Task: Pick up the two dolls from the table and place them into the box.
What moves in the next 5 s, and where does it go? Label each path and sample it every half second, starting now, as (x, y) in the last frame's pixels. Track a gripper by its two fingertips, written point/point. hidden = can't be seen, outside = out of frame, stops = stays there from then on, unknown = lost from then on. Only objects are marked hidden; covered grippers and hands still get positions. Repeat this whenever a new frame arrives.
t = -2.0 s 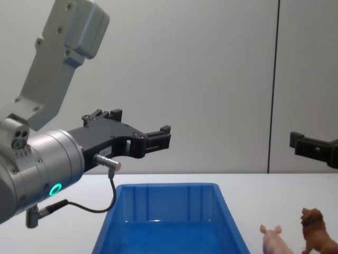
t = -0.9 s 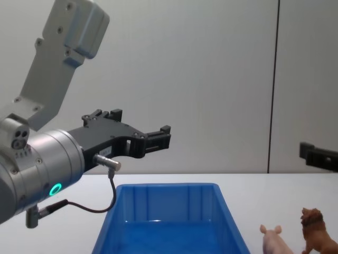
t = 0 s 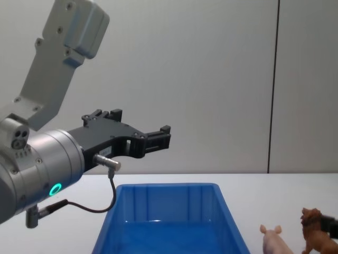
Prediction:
brown toy lion: (320, 239) (320, 239) (320, 239) (318, 216) (289, 167) (233, 158) (165, 228) (151, 242) stops
right gripper: (323, 223)/(337, 217) (318, 244)/(337, 236) (321, 252)/(337, 248) (318, 232)/(333, 227) (289, 182)/(305, 177) (237, 163)/(255, 160) (201, 170)/(232, 166) (228, 188)/(265, 181) (258, 216)/(298, 207) (269, 247)/(305, 238) (272, 252)/(290, 251)

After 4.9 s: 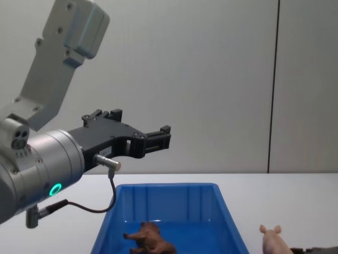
pink toy pig: (277, 248) (273, 232) (251, 173) (202, 224) (183, 245) stops
left gripper: (118, 114)/(167, 131) (118, 114)/(167, 131) (118, 114)/(167, 131) (118, 114)/(167, 131) (118, 114)/(166, 131) (116, 116)/(165, 133) (101, 126)/(151, 144) (51, 164)/(104, 184) (9, 217)/(65, 238) (5, 248)/(56, 253) (14, 251)/(52, 253)
right gripper: (272, 253)/(290, 253) (270, 246)/(289, 240) (247, 184)/(266, 178) (206, 165)/(235, 162) (205, 161)/(240, 157) (232, 167)/(269, 160) (253, 171)/(290, 162) (259, 173)/(296, 162) stops

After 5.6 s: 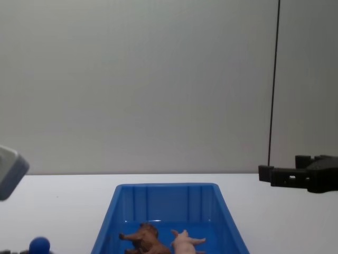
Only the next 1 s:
small blue toy: (40, 251) (93, 234) (147, 218)
left gripper: (25, 253)/(46, 253) (68, 205)/(96, 214) (111, 156)/(146, 173)

